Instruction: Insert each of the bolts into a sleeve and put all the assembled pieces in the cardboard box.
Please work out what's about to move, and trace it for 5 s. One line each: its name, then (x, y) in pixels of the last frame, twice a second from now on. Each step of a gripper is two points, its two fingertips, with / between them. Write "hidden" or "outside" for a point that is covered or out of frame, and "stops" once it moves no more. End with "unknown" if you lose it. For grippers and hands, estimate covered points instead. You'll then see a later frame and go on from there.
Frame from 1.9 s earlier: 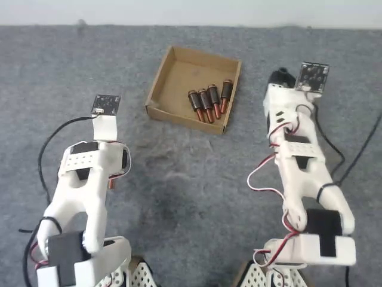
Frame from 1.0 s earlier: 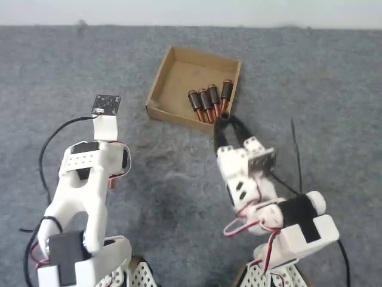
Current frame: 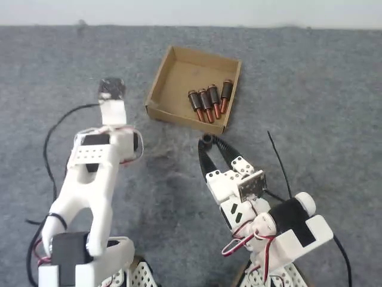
copper bolt: hidden hidden (171, 93) (175, 101) (178, 113) (178, 123) (177, 131) (178, 132) (179, 135) (180, 139) (183, 146)
black sleeve: (207, 141) (204, 144) (200, 150) (194, 155) (189, 158) (188, 160) (187, 160) (187, 160) (187, 161) (188, 159) hidden
left gripper: (117, 145)/(125, 146) (140, 116)/(148, 118) (160, 95)/(168, 97) (172, 98)/(179, 99) (174, 111)/(182, 112) (173, 122)/(182, 122) (173, 129)/(182, 130) (173, 130)/(182, 130) (174, 133)/(182, 134) (175, 138)/(184, 138) (178, 146)/(188, 147)
right gripper: (201, 142)/(213, 137) (198, 146)/(210, 141) (194, 152)/(206, 146) (188, 158)/(199, 152) (185, 161)/(195, 155) (183, 163)/(194, 157) (183, 163)/(193, 157) (183, 163)/(193, 157) (182, 164)/(192, 158) (183, 162)/(194, 156) (185, 160)/(195, 154)

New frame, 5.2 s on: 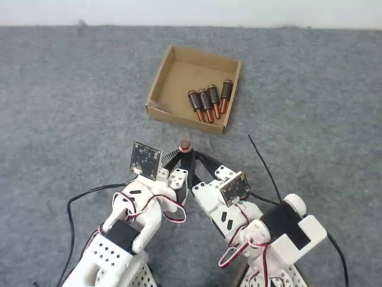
copper bolt: (186, 150) (189, 151) (189, 152) (189, 155) (189, 155) (190, 155) (194, 153) (197, 151) (200, 140) (205, 114) (212, 91)
black sleeve: hidden hidden hidden (190, 157) (190, 157) (191, 157) (194, 155) (197, 153) (200, 141) (205, 114) (212, 89)
left gripper: (180, 149)/(190, 151) (183, 149)/(194, 152) (182, 149)/(195, 152) (181, 148)/(197, 149) (177, 143)/(194, 145) (162, 140)/(179, 140) (143, 157)/(157, 157) (124, 174)/(135, 174) (114, 181)/(123, 181) (112, 181)/(120, 181) (111, 181)/(119, 181)
right gripper: (185, 159)/(195, 154) (187, 158)/(198, 153) (186, 158)/(198, 153) (185, 158)/(198, 152) (185, 158)/(198, 152) (185, 158)/(198, 152) (188, 156)/(201, 150) (192, 154)/(204, 148) (195, 142)/(207, 136) (199, 114)/(212, 110) (206, 88)/(218, 85)

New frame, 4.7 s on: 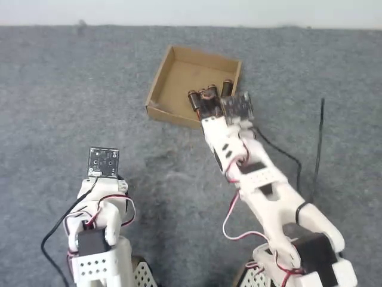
copper bolt: (207, 104) (215, 87) (218, 89) (216, 92) (212, 97) (211, 98) hidden hidden hidden (214, 141) (214, 141)
black sleeve: (207, 103) (215, 84) (217, 84) (216, 88) (211, 93) (210, 94) hidden hidden hidden (213, 136) (213, 136)
cardboard box: (195, 89) (195, 89) (195, 89) (195, 89) (195, 90) (195, 90) (195, 91) (196, 104) (199, 130) stops
copper bolt with black sleeve: (196, 105) (196, 105) (196, 105) (195, 106) (186, 108) (186, 108) (186, 111) (184, 127) (186, 154) stops
copper bolt with black sleeve: (207, 105) (207, 105) (207, 105) (205, 106) (197, 108) (197, 108) (196, 111) (195, 126) (198, 152) stops
copper bolt with black sleeve: (215, 100) hidden (215, 100) (213, 101) (205, 103) (205, 103) (204, 106) (204, 121) (207, 148) stops
copper bolt with black sleeve: (226, 96) hidden hidden hidden hidden hidden (226, 98) (224, 107) hidden (224, 139) (224, 139)
right gripper: (201, 103)/(214, 99) (209, 84)/(221, 81) (212, 86)/(224, 84) (212, 90)/(224, 89) (215, 96)/(229, 94) (213, 101)/(225, 99) (210, 113)/(221, 111) (211, 133)/(222, 130) (218, 165)/(228, 161) (232, 169)/(241, 167) (253, 176)/(261, 176)

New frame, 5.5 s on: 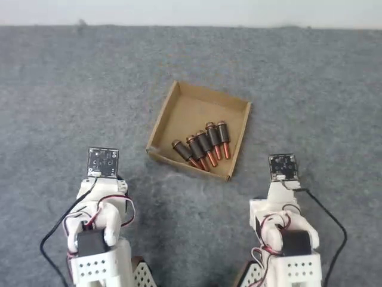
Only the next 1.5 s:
left gripper: (111, 181)/(119, 181) (112, 185)/(120, 185) (113, 190)/(120, 190) (114, 193)/(120, 193)

